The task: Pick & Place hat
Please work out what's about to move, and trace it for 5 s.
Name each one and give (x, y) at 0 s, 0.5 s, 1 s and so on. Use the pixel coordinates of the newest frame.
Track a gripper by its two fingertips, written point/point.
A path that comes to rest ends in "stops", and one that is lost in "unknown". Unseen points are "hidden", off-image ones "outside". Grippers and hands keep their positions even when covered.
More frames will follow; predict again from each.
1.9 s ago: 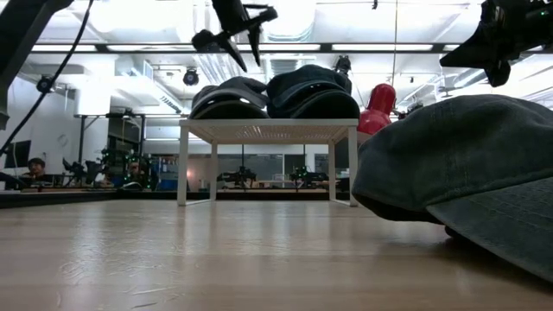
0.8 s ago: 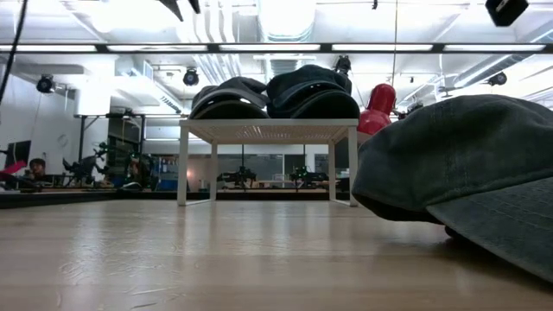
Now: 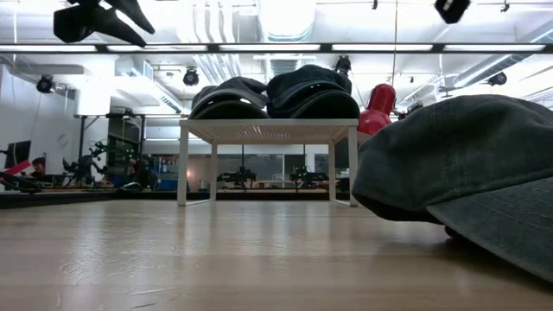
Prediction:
dark grey baseball cap: (473, 173) (473, 173) (473, 173) (473, 173) (473, 173) (473, 173) (473, 173) (476, 177) (479, 182) (482, 187) (422, 121)
robot's left gripper: (147, 40)/(156, 27) (139, 35)/(143, 22) (131, 39)/(134, 25) (127, 31)/(126, 16) stops
robot's right gripper: outside outside outside outside outside outside outside outside (545, 155)/outside outside (520, 112)/(522, 113)

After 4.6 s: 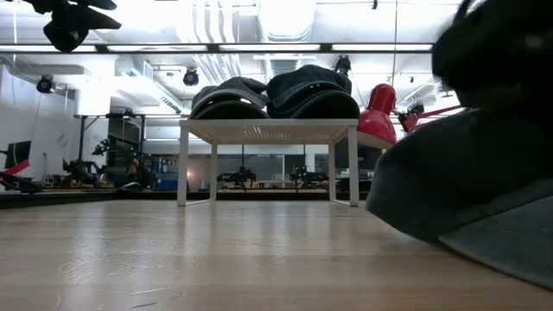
dark grey baseball cap: (482, 188) (407, 104) (333, 19) (287, 5) (280, 7) (257, 11) (241, 17) (225, 18) (205, 14) stops
robot's left gripper: (126, 27)/(124, 12) (126, 28)/(125, 13) (129, 40)/(128, 25) (130, 41)/(129, 27) (134, 44)/(137, 33) (133, 46)/(137, 37) (132, 48)/(137, 39) (146, 2)/outside outside outside outside
robot's right gripper: outside (481, 78)/(482, 79) outside outside outside outside (249, 20)/(249, 20) (229, 4)/(229, 4) outside outside outside

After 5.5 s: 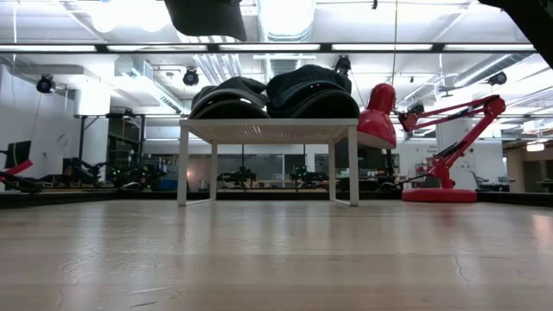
dark grey baseball cap: (205, 11) (202, 11) (197, 9) (187, 5) (187, 6) (188, 7) (188, 8) (188, 7) (189, 7) (190, 8) (194, 16)

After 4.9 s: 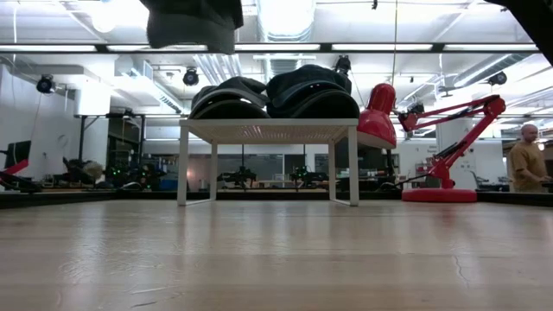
dark grey baseball cap: (192, 17) (200, 10) (208, 3) (213, 11) (225, 37) (231, 45) (232, 67) (230, 73) stops
robot's left gripper: outside outside outside outside (219, 4)/(219, 4) (227, 18)/(227, 18) (231, 40)/(231, 40) (227, 49)/(228, 48) (233, 61)/(234, 60) (227, 59)/(234, 55) (226, 55)/(237, 49)
robot's right gripper: outside (237, 16)/(245, 14) (276, 16)/(282, 15) (306, 6)/(308, 9) (343, 7)/(343, 10) (361, 17)/(361, 20) stops

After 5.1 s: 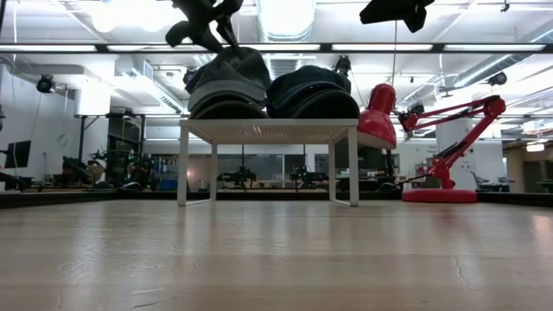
robot's left gripper: (227, 53)/(237, 47) (227, 45)/(237, 40) (223, 30)/(233, 25) (191, 15)/(201, 10) (169, 34)/(177, 28) (187, 31)/(190, 18) (160, 21)/(159, 6) (148, 46)/(147, 32) (152, 66)/(151, 53) (154, 74)/(152, 62) (151, 69)/(149, 57)
robot's right gripper: (360, 18)/(361, 21) (360, 18)/(361, 21) (361, 18)/(361, 21) (361, 18)/(361, 21) (361, 17)/(362, 20) (361, 16)/(362, 20) (364, 13)/(365, 17) (377, 16)/(378, 20) (386, 32)/(386, 36) (390, 43)/(390, 46) (411, 33)/(410, 37)

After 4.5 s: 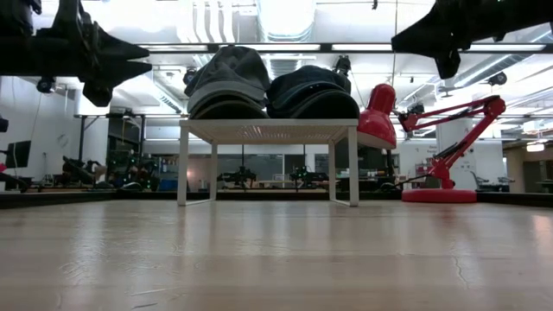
robot's right gripper: (390, 43)/(390, 46) (411, 33)/(410, 37) (420, 43)/(419, 48) (431, 39)/(429, 43) (431, 45)/(430, 49) (429, 55)/(428, 58) stops

